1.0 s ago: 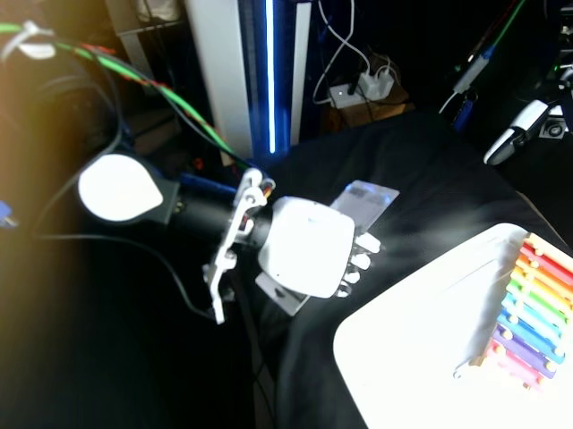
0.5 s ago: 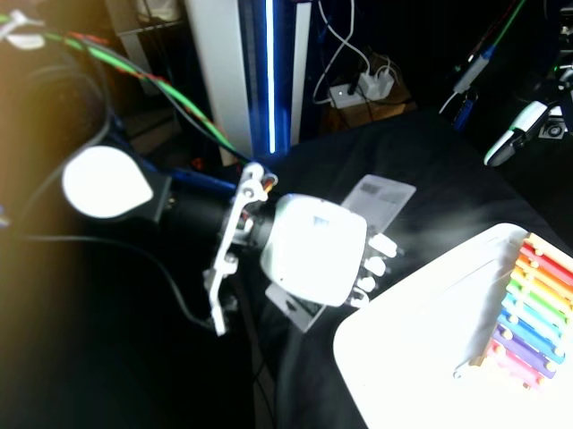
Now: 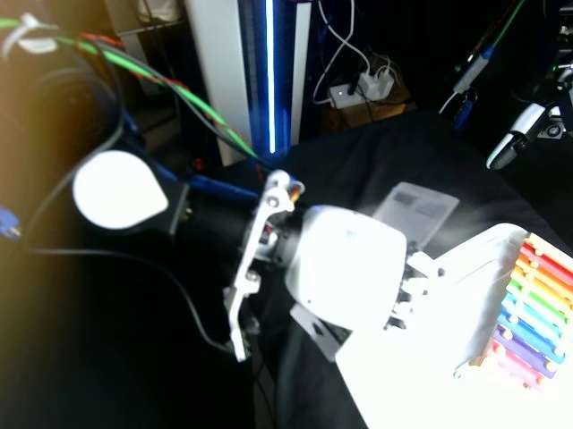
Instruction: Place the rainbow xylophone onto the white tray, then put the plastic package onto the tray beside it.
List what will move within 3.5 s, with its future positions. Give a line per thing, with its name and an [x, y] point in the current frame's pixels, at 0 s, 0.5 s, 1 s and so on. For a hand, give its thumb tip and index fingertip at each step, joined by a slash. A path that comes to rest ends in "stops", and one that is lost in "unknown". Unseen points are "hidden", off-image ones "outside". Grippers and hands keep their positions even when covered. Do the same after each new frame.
plastic package with pliers: [372, 267] [391, 305] [405, 330] [413, 339] [413, 342] [406, 368] [401, 377] [401, 377]
left robot hand: [383, 254]/[426, 273] [417, 285]/[459, 300] [442, 303]/[483, 319] [453, 308]/[494, 322] [453, 304]/[495, 317] [466, 292]/[536, 304] [469, 285]/[538, 300] [462, 282]/[530, 298]
right robot hand: [491, 166]/[571, 187] [488, 165]/[571, 185] [486, 163]/[571, 184] [485, 162]/[571, 184] [485, 163]/[571, 184] [485, 162]/[571, 183] [481, 160]/[571, 182] [482, 158]/[571, 181]

